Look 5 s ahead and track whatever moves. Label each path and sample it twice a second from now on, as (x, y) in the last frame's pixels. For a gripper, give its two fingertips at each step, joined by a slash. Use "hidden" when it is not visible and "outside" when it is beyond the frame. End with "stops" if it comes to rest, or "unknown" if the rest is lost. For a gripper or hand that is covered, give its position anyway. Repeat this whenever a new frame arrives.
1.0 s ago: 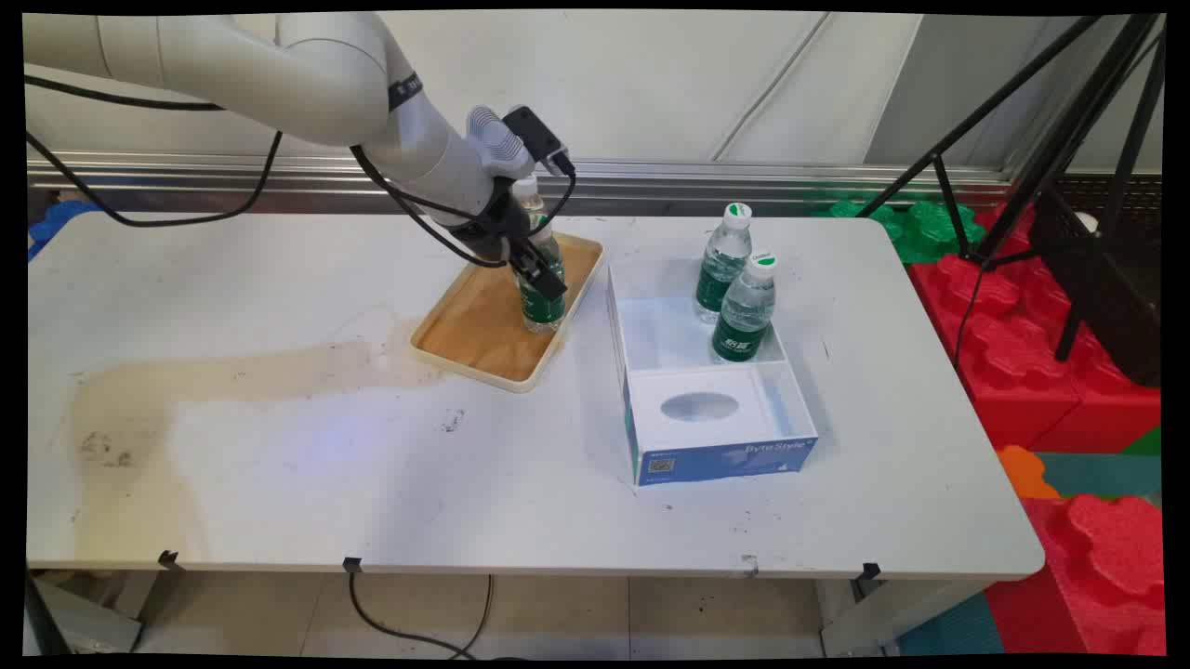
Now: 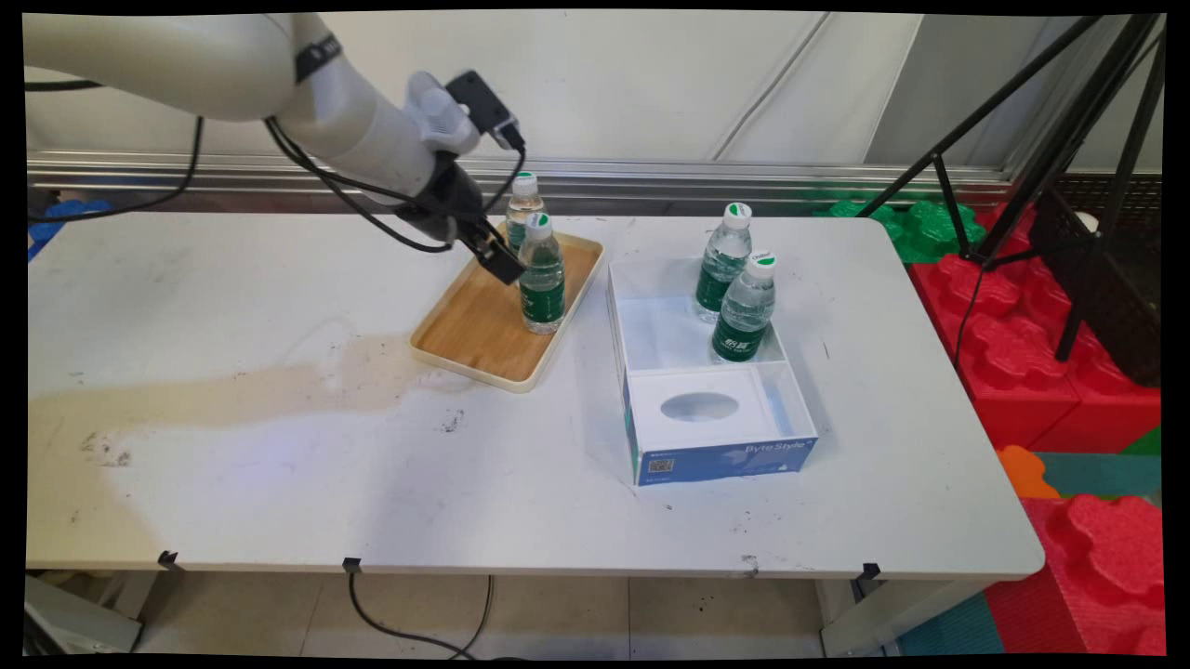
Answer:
water bottle with green label: (746, 312) (746, 312) (746, 312) (746, 312) (746, 312) (746, 312) (746, 312) (746, 312) (745, 311) (742, 299) (735, 268)
black robot gripper: (513, 279)/(523, 247) (491, 262)/(504, 234) (521, 264)/(532, 230) (608, 274)/(612, 239) (678, 286)/(677, 251) (747, 298)/(740, 262) (787, 309)/(777, 273) (800, 321)/(789, 282) (789, 322)/(780, 290) (781, 308)/(774, 282) (775, 276)/(768, 250)

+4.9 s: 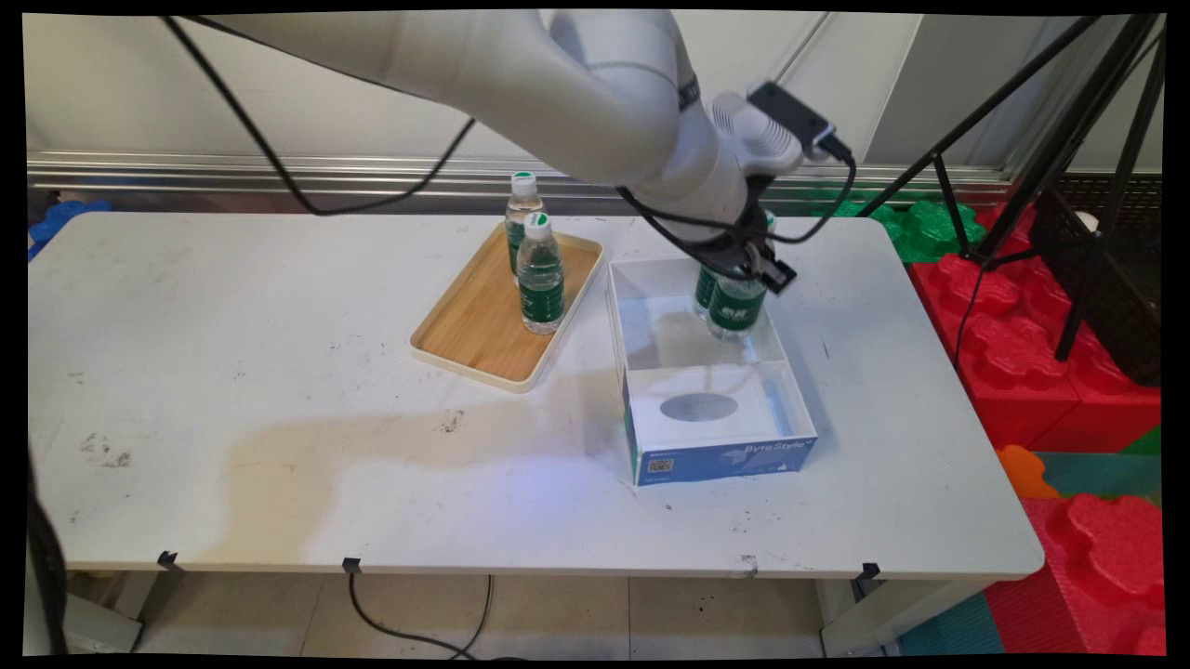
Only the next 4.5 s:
water bottle with green label: (742, 279) (713, 239) (623, 227) (526, 251) (465, 226) (428, 197) (432, 202) (444, 218) (457, 236) (467, 251)
black robot gripper: (783, 286)/(775, 260) (750, 249)/(744, 222) (649, 242)/(647, 214) (541, 264)/(548, 234) (480, 234)/(491, 210) (445, 201)/(454, 180) (451, 204)/(460, 185) (463, 221)/(471, 202) (475, 241)/(483, 221) (485, 256)/(493, 236)

